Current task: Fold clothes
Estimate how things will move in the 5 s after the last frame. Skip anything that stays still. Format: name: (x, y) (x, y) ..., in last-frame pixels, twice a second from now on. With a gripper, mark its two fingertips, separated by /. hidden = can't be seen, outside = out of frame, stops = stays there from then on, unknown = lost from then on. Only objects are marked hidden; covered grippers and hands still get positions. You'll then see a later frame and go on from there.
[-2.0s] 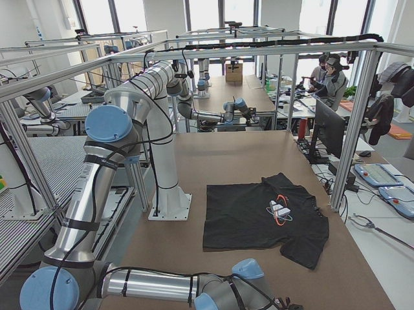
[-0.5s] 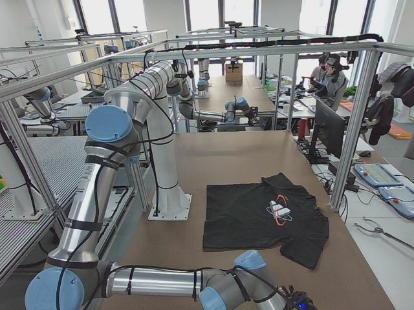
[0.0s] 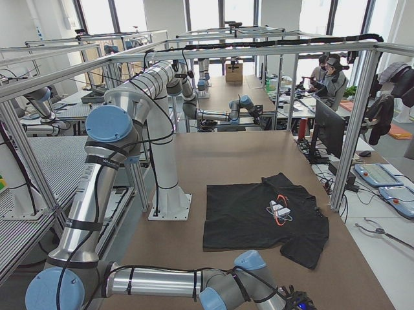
left gripper: (256, 125)/(258, 124) (261, 135)/(264, 136) (266, 146)/(269, 148) (271, 157)/(275, 160) (273, 167)/(277, 170) (275, 175)/(278, 177) (277, 174)/(280, 176) (279, 173)/(281, 174) (280, 173)/(282, 174) (280, 183)/(282, 183) (281, 191)/(282, 192)
right gripper: outside outside outside (316, 298)/(320, 295) (311, 291)/(315, 288) (307, 285)/(310, 283) (305, 285)/(309, 282) stops

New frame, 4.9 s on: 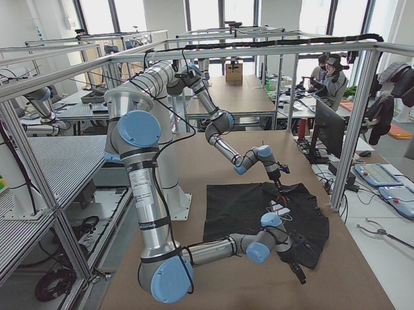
left gripper: (280, 190)/(281, 191) (282, 195)/(283, 196) (282, 196)/(284, 197) (282, 197)/(284, 198) (281, 198)/(282, 199) (279, 199)/(281, 199) (279, 199)/(280, 200) (279, 197)/(281, 198) (280, 193)/(282, 195) (281, 189)/(284, 190) (282, 185)/(285, 187)
right gripper: (302, 284)/(306, 282) (302, 284)/(306, 281) (304, 275)/(307, 272) (305, 267)/(309, 264) (310, 267)/(313, 264) (315, 267)/(318, 264) (316, 265)/(319, 263) (315, 256)/(318, 255) (308, 241)/(311, 239) (298, 222)/(301, 221) (290, 209)/(293, 207)

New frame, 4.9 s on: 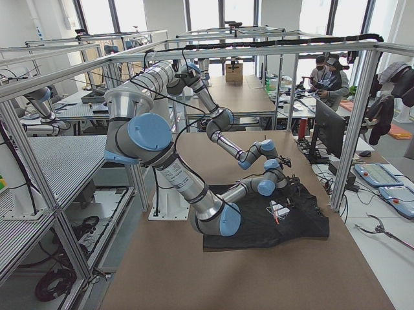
left gripper: (282, 185)/(285, 187) (281, 185)/(284, 187) (266, 181)/(269, 183) (251, 178)/(253, 180) (229, 178)/(231, 180) (212, 179)/(214, 181) (207, 181)/(208, 184) (207, 183)/(208, 186) stops
right gripper: (290, 208)/(293, 207) (290, 211)/(294, 209) (273, 217)/(276, 215) (255, 224)/(258, 222) (231, 239)/(234, 236) (213, 247)/(216, 243) (208, 247)/(211, 244) stops

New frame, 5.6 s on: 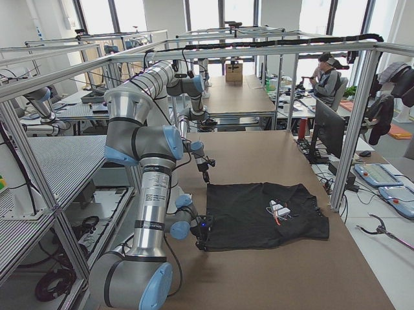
black printed t-shirt: (263, 216) (263, 216) (263, 215) (264, 214) (266, 211) (246, 208) (226, 205) (229, 207) (231, 209) (234, 209) (237, 210)
left gripper: (208, 185)/(209, 185) (208, 185)/(209, 185) (209, 183)/(210, 184) (213, 175)/(215, 176) (222, 164)/(224, 165) (206, 155)/(208, 156) (191, 147)/(192, 148) (203, 151)/(204, 152) (215, 155)/(216, 156) (228, 162)/(229, 162) (241, 168)/(242, 169)
right gripper: (204, 251)/(206, 248) (204, 249)/(206, 247) (204, 244)/(206, 243) (210, 233)/(212, 232) (220, 218)/(222, 217) (201, 210)/(203, 209) (181, 202)/(183, 201) (192, 205)/(194, 204) (203, 209)/(205, 208) (219, 217)/(221, 216) (234, 226)/(236, 224)

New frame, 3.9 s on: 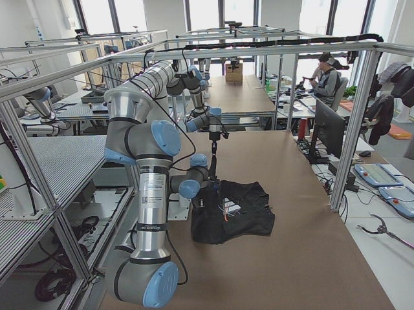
black printed t-shirt: (231, 209) (234, 209) (237, 210) (240, 210) (241, 210) stops
left gripper: (213, 154)/(215, 155) (226, 161)/(228, 161) (239, 167)/(241, 168) (252, 174)/(254, 174) (248, 173)/(250, 175) (243, 172)/(245, 174) (238, 171)/(240, 174) (227, 177)/(230, 179) (224, 178)/(227, 179) stops
right gripper: (201, 208)/(203, 207) (217, 216)/(219, 215) (232, 225)/(234, 223) (248, 233)/(250, 232) (252, 235)/(254, 234) (254, 237)/(257, 236) stops

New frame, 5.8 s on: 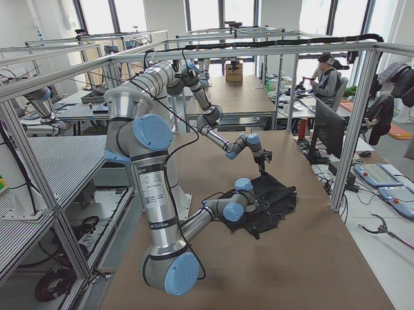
black printed t-shirt: (257, 204) (265, 205) (268, 206) (269, 206) (270, 206) (270, 206) (270, 206) (269, 206) (266, 207) (264, 208) (262, 208)
left gripper: (263, 174)/(265, 174) (283, 180)/(285, 180) (288, 179)/(290, 180) (290, 177)/(292, 178) (290, 175)/(292, 177) (289, 175)/(292, 177) (288, 175)/(291, 177) (288, 175)/(291, 177) stops
right gripper: (256, 239)/(259, 238) (256, 239)/(259, 238) (251, 236)/(255, 234) (245, 232)/(249, 229) (238, 228)/(242, 225) (234, 225)/(237, 223) (234, 224)/(236, 222) (230, 222)/(233, 221) (225, 220)/(228, 219) (223, 217)/(226, 216) (226, 213)/(229, 211)

